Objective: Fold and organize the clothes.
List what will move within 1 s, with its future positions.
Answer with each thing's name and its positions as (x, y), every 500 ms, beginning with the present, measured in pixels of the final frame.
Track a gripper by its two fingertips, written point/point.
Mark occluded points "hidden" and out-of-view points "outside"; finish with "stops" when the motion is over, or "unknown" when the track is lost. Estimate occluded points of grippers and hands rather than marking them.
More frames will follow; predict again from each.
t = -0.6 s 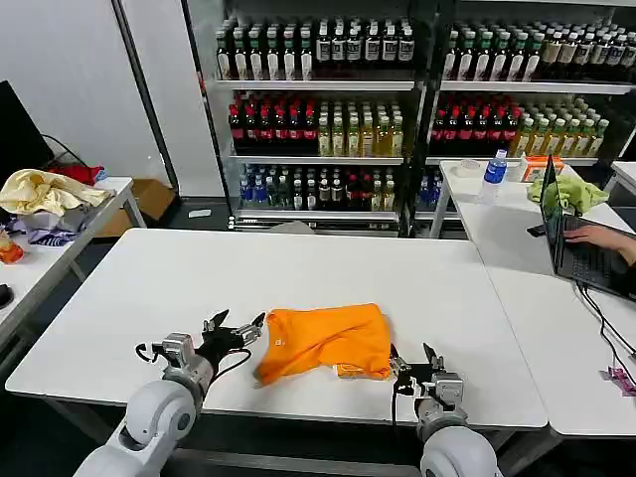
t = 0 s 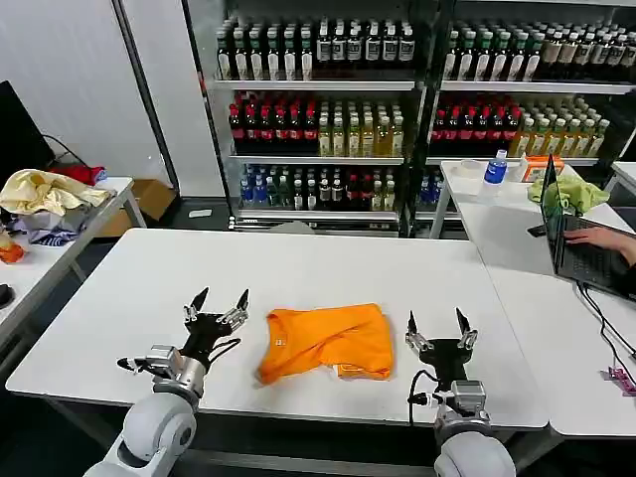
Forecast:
robot's left gripper: (213, 285)/(247, 286) (202, 286)/(238, 287) (196, 291)/(233, 291)
robot's right gripper: (411, 311)/(449, 308) (423, 302)/(464, 299) (428, 304)/(470, 301)

